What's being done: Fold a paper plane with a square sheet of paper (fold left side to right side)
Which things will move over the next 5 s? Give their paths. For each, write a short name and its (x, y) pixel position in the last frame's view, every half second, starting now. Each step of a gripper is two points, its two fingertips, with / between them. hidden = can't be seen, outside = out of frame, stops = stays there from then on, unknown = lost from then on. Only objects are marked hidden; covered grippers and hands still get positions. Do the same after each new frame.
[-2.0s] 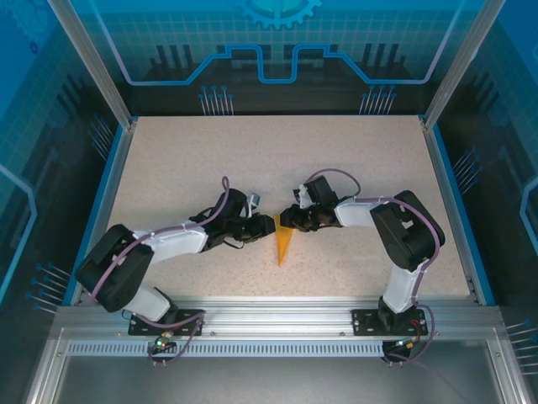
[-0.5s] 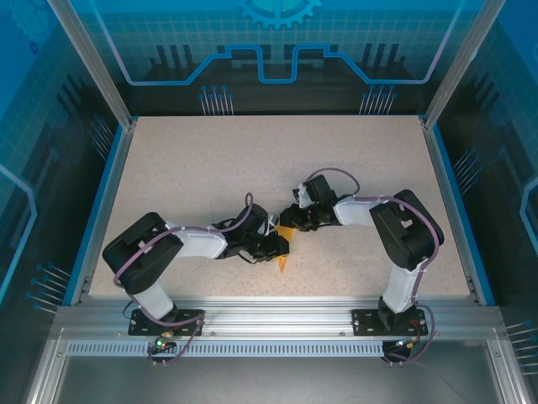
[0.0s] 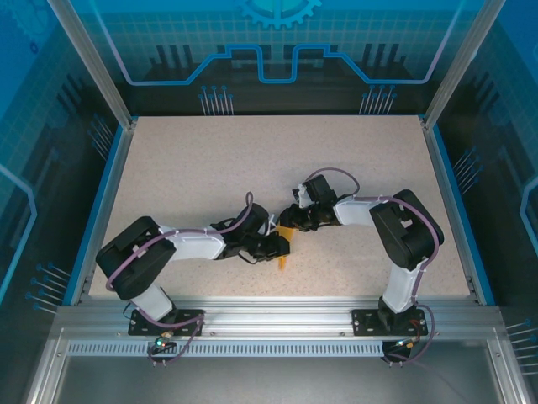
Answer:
robot's right gripper: (281, 224)/(287, 226) (281, 224)/(287, 226) (281, 225)/(287, 226) (281, 225)/(287, 226) (284, 219)/(291, 221) (290, 237)/(292, 237) (286, 241)/(288, 241) (285, 238)/(287, 238) (288, 230)/(290, 230) (292, 217)/(294, 218) (294, 209)/(296, 209)

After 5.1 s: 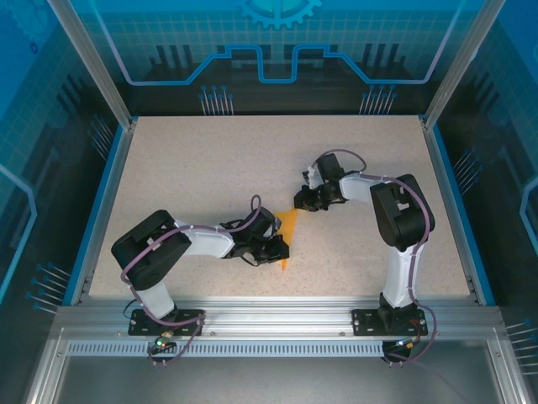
robot's left gripper: (286, 257)/(288, 257) (287, 257)/(288, 257) (287, 258)/(289, 257) (289, 251)/(293, 251) (290, 263)/(293, 262) (289, 265)/(293, 264) (286, 266)/(290, 265) (287, 267)/(290, 266) (286, 268)/(290, 267) (284, 275)/(287, 274) (268, 249)/(277, 247)
robot's right gripper: (295, 207)/(297, 207) (299, 194)/(301, 195) (284, 230)/(286, 230) (285, 234)/(287, 234) (285, 234)/(287, 234) (285, 234)/(287, 234) (286, 234)/(287, 234) (285, 234)/(287, 234) (286, 234)/(287, 234) (285, 234)/(287, 234) (283, 225)/(286, 225)

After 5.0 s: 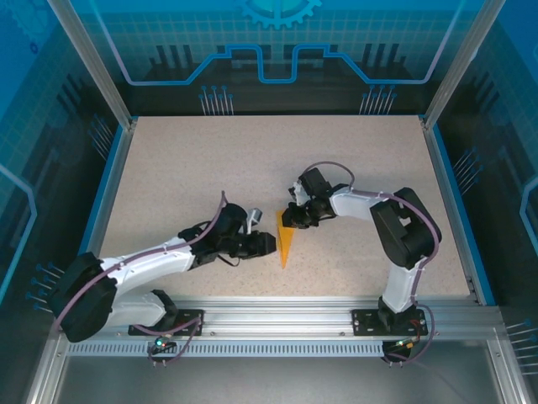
orange folded paper: (285, 232) (285, 232) (283, 231) (283, 234) (293, 237) (310, 237) (317, 237) (317, 237) (316, 237) (314, 235) (307, 217)
robot's left gripper: (269, 250)/(277, 248) (243, 226)/(263, 223) (237, 228)/(259, 224) (231, 225)/(254, 220) (227, 223)/(251, 218) (227, 225)/(252, 220) stops
robot's right gripper: (283, 225)/(286, 226) (284, 221)/(298, 220) (288, 238)/(291, 238) (282, 233)/(282, 233) (301, 245)/(302, 245) (322, 242)/(327, 243) (331, 244)/(337, 245) (317, 243)/(329, 242) (314, 247)/(323, 245) (314, 249)/(319, 248) (303, 218)/(304, 218)

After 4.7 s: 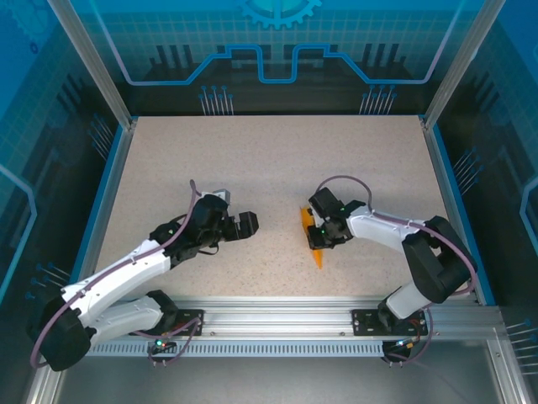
orange folded paper: (313, 234) (304, 205) (295, 177) stops
robot's left gripper: (226, 225)/(253, 221) (227, 223)/(254, 223) (226, 225)/(252, 225) (225, 226)/(251, 226) (225, 226)/(251, 226) (221, 228)/(248, 228) (216, 224)/(244, 222) (186, 206)/(212, 195) (163, 198)/(193, 189) (176, 195)/(205, 195) (179, 192)/(207, 193)
robot's right gripper: (313, 244)/(316, 244) (296, 199)/(297, 199) (293, 185)/(295, 185) (292, 191)/(298, 191) (291, 192)/(298, 191) (293, 191)/(299, 191) (293, 188)/(304, 187) (319, 190)/(337, 188) (356, 207)/(388, 209) (357, 203)/(387, 202) (346, 195)/(374, 191)

